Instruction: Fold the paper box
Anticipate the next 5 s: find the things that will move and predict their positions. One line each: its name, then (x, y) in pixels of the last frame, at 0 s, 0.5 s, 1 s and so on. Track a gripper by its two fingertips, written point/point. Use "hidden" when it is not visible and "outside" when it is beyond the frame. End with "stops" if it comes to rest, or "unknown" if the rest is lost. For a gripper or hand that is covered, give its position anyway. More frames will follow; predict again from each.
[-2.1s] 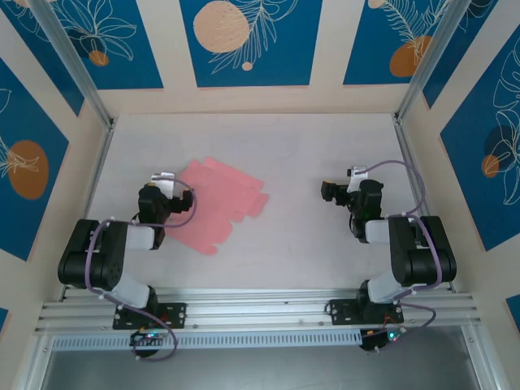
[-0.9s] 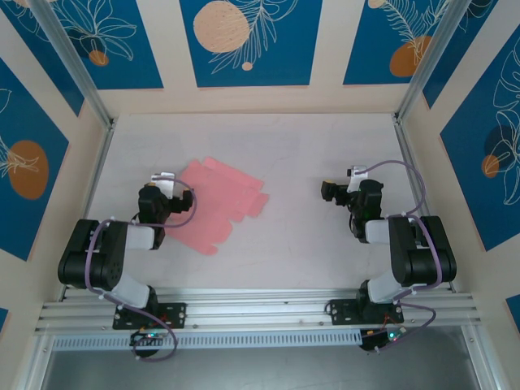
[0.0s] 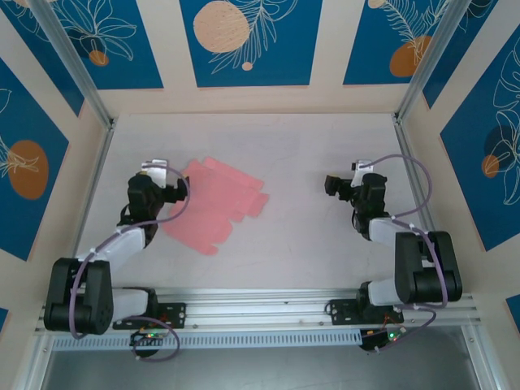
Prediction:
pink paper box: (214, 205) (214, 205) (214, 205) (214, 205) (216, 204) (237, 186) (247, 188) stops
robot's left gripper: (153, 173)/(182, 176) (158, 167)/(185, 166) (174, 176)/(198, 173) (176, 172)/(194, 165) (194, 173)/(199, 171) (208, 157)/(208, 157) (221, 151)/(221, 151) (221, 152)/(221, 152) (216, 150)/(222, 156) (211, 133)/(224, 153) (230, 136)/(236, 155)
robot's right gripper: (332, 176)/(359, 177) (332, 166)/(359, 174) (288, 188)/(312, 198) (257, 192)/(275, 199) (259, 187)/(279, 196) (278, 170)/(298, 172) (271, 148)/(287, 136) (270, 166)/(281, 158) (273, 166)/(273, 166) (268, 154)/(268, 153) (261, 160)/(261, 160)

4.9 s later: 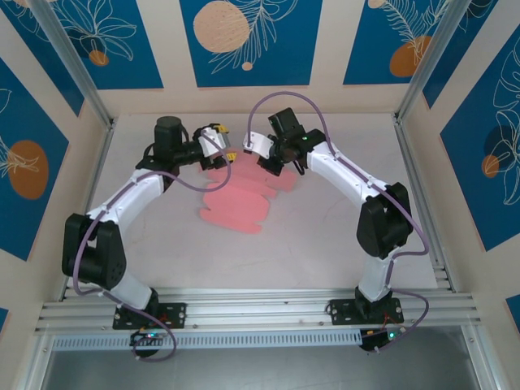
pink paper box: (243, 188) (243, 188) (251, 195) (257, 202) (259, 197) (261, 183) (264, 182) (266, 183) stops
robot's left gripper: (229, 134)/(236, 153) (234, 146)/(236, 157) (239, 163)/(239, 163) (242, 168)/(242, 168) (243, 167)/(243, 167) (248, 162)/(248, 162) stops
robot's right gripper: (261, 160)/(261, 159) (259, 160)/(259, 160) (260, 165)/(265, 153) (292, 147)/(308, 144) (279, 147)/(295, 150) (274, 143)/(291, 146) (273, 146)/(289, 150) (269, 147)/(282, 151) (266, 147)/(279, 152) (269, 144)/(284, 148) (269, 150)/(283, 154)

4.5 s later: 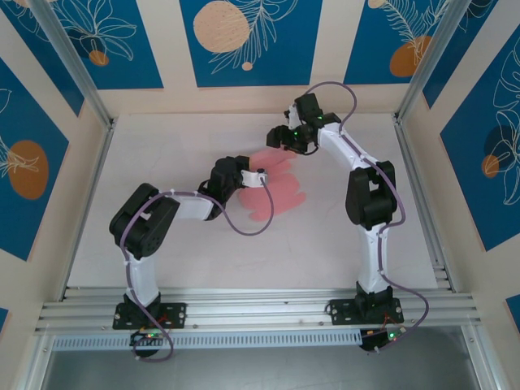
robot's left gripper: (249, 159)/(249, 159) (249, 160)/(249, 161) (249, 160)/(249, 160) (248, 160)/(248, 160) (249, 158)/(249, 158) (244, 160)/(244, 160) (240, 156)/(240, 156) (240, 158)/(240, 158) (239, 156)/(239, 157) (243, 153)/(243, 153) (245, 156)/(245, 156)
robot's right gripper: (269, 144)/(284, 148) (269, 150)/(283, 154) (268, 147)/(276, 151) (284, 150)/(297, 158) (296, 157)/(306, 164) (291, 161)/(299, 167) (285, 164)/(293, 171) (283, 163)/(290, 168) (281, 162)/(285, 165) (271, 163)/(275, 166) (281, 165)/(286, 170)

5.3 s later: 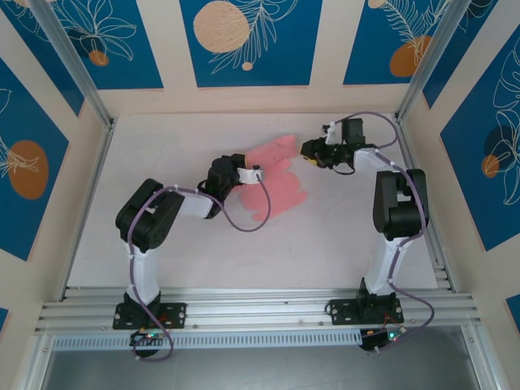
robot's right gripper: (299, 152)/(304, 156) (297, 131)/(301, 136) (281, 141)/(285, 146) (286, 148)/(289, 153) (285, 150)/(289, 155) (282, 157)/(286, 161) (284, 160)/(289, 163) (286, 159)/(291, 162) (286, 166)/(291, 169) (281, 168)/(288, 169) (279, 170)/(288, 172)

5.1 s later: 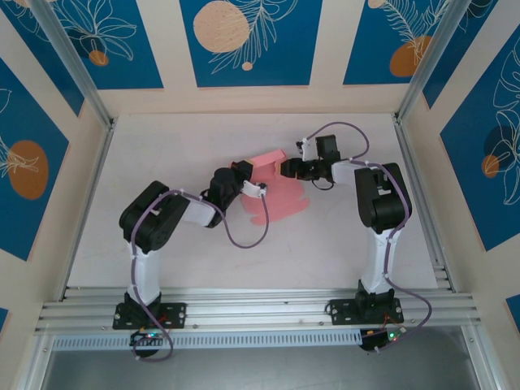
pink paper box: (270, 188) (270, 188) (269, 186) (264, 184) (257, 180) (254, 183) (253, 188) stops
robot's left gripper: (252, 164)/(252, 164) (253, 165)/(253, 165) (252, 164)/(252, 165) (253, 162)/(253, 167) (244, 139)/(256, 167) (178, 133)/(208, 137) (196, 148)/(220, 146) (202, 160)/(222, 157) (216, 165)/(229, 163) (222, 164)/(230, 162) (205, 186)/(226, 178)
robot's right gripper: (279, 170)/(288, 171) (278, 170)/(287, 171) (277, 166)/(284, 167) (279, 164)/(283, 164) (277, 162)/(279, 162) (281, 166)/(283, 165) (277, 171)/(279, 171) stops

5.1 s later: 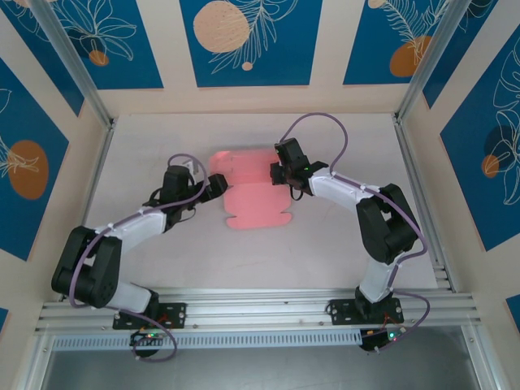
robot's left gripper: (204, 190)/(225, 181) (222, 187)/(239, 178) (223, 185)/(239, 174) (218, 189)/(236, 177) (225, 180)/(242, 170) (235, 176)/(250, 170) (213, 161)/(233, 163) (171, 169)/(189, 165) (199, 166)/(209, 165) (219, 168)/(228, 168) (224, 173)/(233, 173)

